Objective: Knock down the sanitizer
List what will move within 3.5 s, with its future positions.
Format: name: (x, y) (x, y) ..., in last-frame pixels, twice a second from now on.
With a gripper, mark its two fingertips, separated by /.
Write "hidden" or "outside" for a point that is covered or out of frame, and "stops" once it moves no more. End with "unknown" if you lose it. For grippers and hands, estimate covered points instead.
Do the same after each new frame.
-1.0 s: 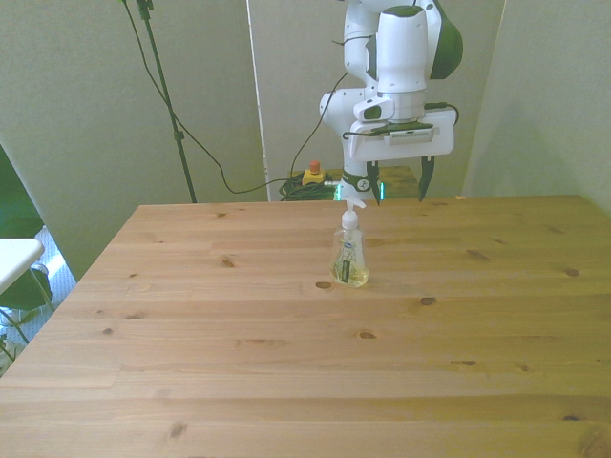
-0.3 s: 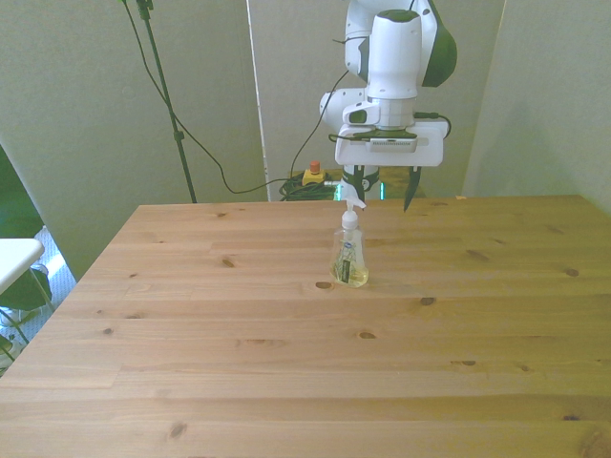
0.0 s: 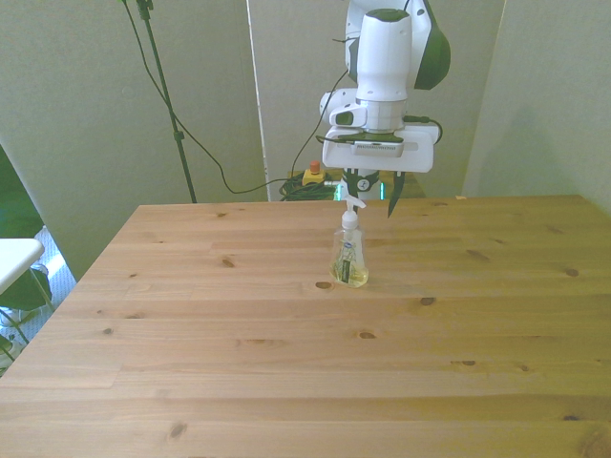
clear sanitizer pump bottle: (349, 251) (349, 251) (349, 251) (355, 305) (357, 319) stops
robot gripper: (356, 213)/(389, 218) (358, 229)/(371, 233) (355, 239)/(359, 240) (338, 260)/(341, 261) (334, 276)/(339, 277) (333, 291)/(340, 292) (334, 271)/(360, 275) (354, 246)/(397, 250)

